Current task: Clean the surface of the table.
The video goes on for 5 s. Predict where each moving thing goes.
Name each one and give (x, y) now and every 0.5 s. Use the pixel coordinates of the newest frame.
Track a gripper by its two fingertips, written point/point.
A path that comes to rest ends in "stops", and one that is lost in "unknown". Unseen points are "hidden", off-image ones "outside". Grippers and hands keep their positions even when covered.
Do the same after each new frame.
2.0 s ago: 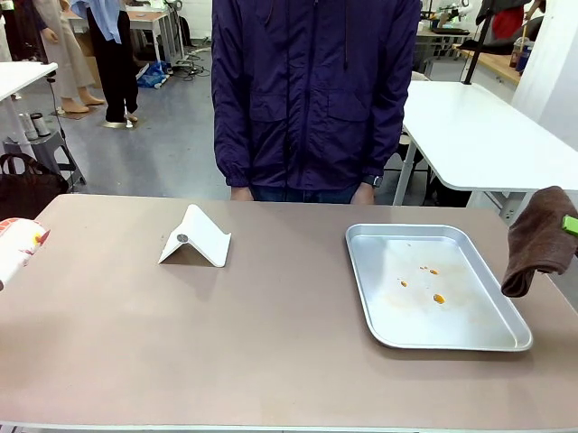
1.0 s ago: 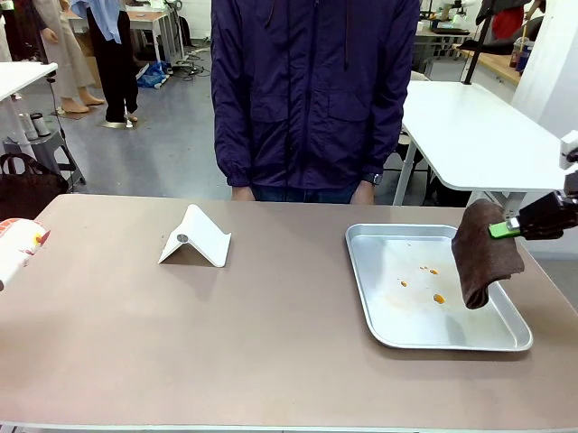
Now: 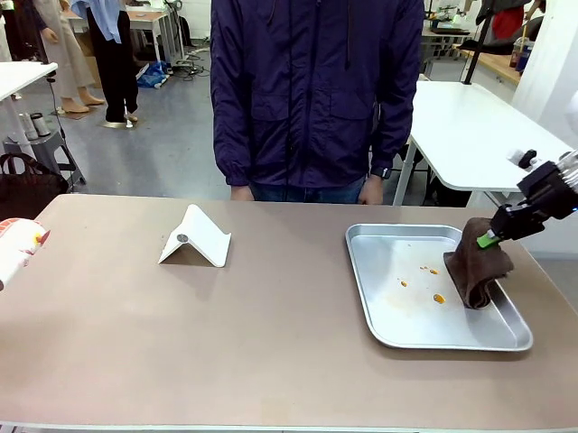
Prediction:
brown cloth: (478, 262) (464, 268) (449, 272) (434, 275) (421, 277) (410, 277) (399, 278) (407, 278) (424, 276) (443, 268) (475, 240)
robot's right gripper: (484, 245)/(482, 244) (456, 256)/(455, 255) (438, 263)/(436, 262) (419, 272)/(418, 271) (397, 275)/(396, 274) (378, 274)/(377, 273) (380, 274)/(379, 273) (403, 278)/(402, 277) (432, 279)/(431, 278) (450, 266)/(449, 265) (478, 217)/(479, 215)

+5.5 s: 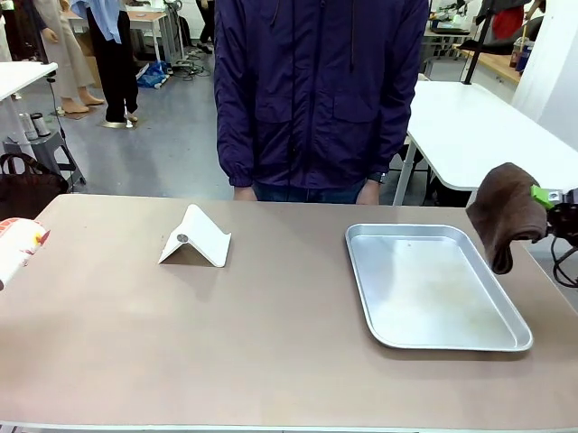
brown cloth: (507, 211) (502, 213) (497, 214) (482, 213) (462, 211) (441, 209) (425, 230) (436, 226) (454, 225) (451, 234) (437, 240)
robot's right gripper: (524, 194)/(528, 192) (519, 196)/(523, 194) (515, 197)/(519, 195) (515, 197)/(519, 195) (507, 199)/(511, 197) (451, 196)/(452, 194) (432, 216)/(432, 215) (442, 213)/(441, 213) (462, 210)/(461, 210) (451, 227)/(450, 226) (427, 239)/(426, 238)

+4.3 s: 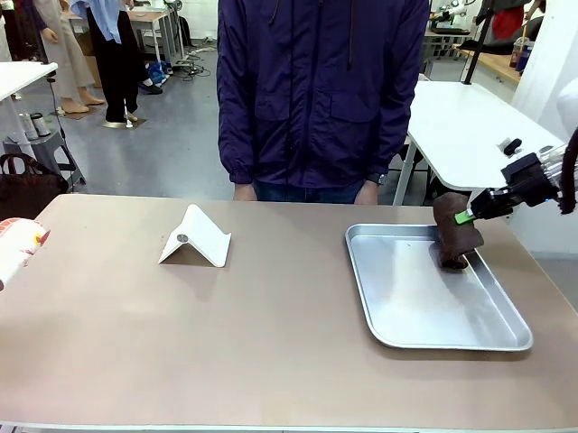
brown cloth: (456, 231) (443, 238) (431, 243) (416, 249) (404, 251) (406, 248) (424, 245) (437, 239) (447, 226) (476, 216) (500, 218)
robot's right gripper: (460, 220)/(459, 220) (436, 234)/(435, 233) (418, 246)/(417, 245) (402, 254)/(402, 253) (390, 258)/(390, 257) (402, 250)/(401, 249) (420, 245)/(419, 245) (442, 243)/(441, 242) (452, 214)/(452, 212) (486, 194)/(488, 192) (530, 199)/(534, 197)

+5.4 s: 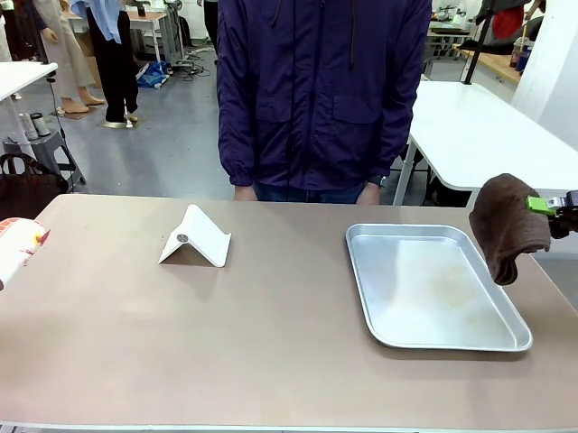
brown cloth: (508, 225) (511, 223) (512, 224) (512, 224) (511, 224) (460, 227) (369, 212) (316, 218) (304, 232) (303, 237) (297, 247)
lint roller with black handle: (7, 245) (7, 245) (7, 245) (7, 245) (9, 247) (45, 232) (116, 206) (175, 209) (196, 224) (198, 228) (201, 227)
robot's left gripper: outside outside outside outside outside outside (80, 184)/(75, 194) (162, 184)/(154, 191) (180, 212)/(172, 218) (178, 205)/(170, 211) (186, 203)/(178, 208)
robot's right gripper: (524, 206)/(527, 204) (528, 204)/(530, 202) (527, 205)/(530, 202) (527, 205)/(530, 202) (526, 205)/(529, 203) (476, 209)/(478, 207) (369, 195)/(370, 193) (314, 200)/(313, 198) (302, 219)/(301, 218) (301, 220)/(301, 219) (291, 233)/(290, 231)

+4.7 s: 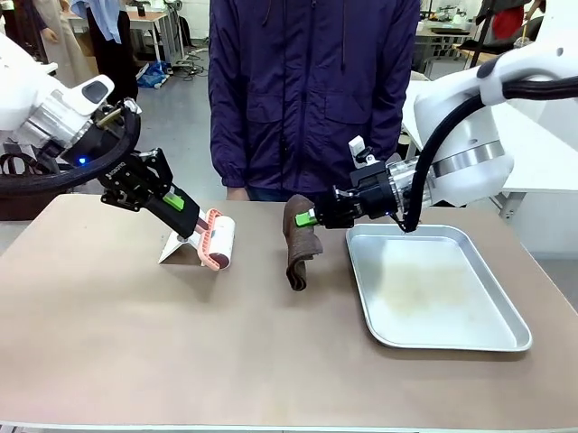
brown cloth: (302, 239) (294, 252) (291, 257) (294, 258) (296, 260) (299, 264) (301, 269) (302, 270) (304, 273) (317, 275) (322, 277)
robot's left gripper: (181, 206)/(173, 212) (192, 204)/(183, 208) (193, 208)/(185, 212) (193, 210)/(185, 214) (193, 210)/(185, 214) (191, 211)/(183, 215) (188, 212)/(181, 217) (187, 213)/(180, 218) (190, 213)/(174, 224) (191, 198)/(163, 219) (173, 175)/(145, 198)
robot's right gripper: (299, 223)/(298, 222) (289, 238)/(287, 237) (290, 241)/(288, 239) (294, 239)/(292, 238) (294, 239)/(293, 238) (304, 252)/(302, 250) (307, 259)/(305, 258) (308, 258)/(306, 257) (321, 265)/(300, 253) (333, 267)/(306, 255) (354, 247)/(320, 235)

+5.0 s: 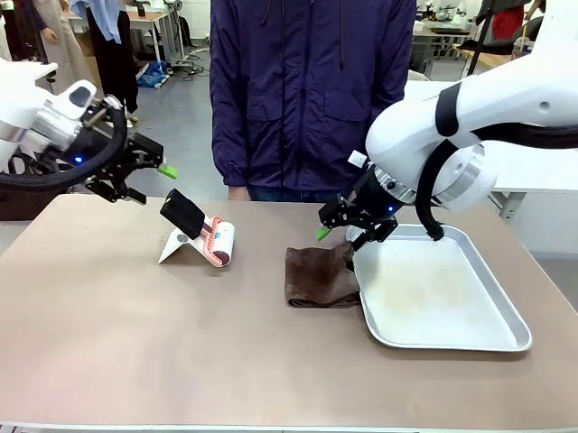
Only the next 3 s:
robot's left gripper: (173, 175)/(145, 198) (134, 164)/(112, 195) (83, 180)/(91, 226) (62, 244)/(84, 285) stops
robot's right gripper: (354, 247)/(320, 235) (357, 238)/(330, 215) (399, 243)/(398, 213) (457, 242)/(481, 203) stops

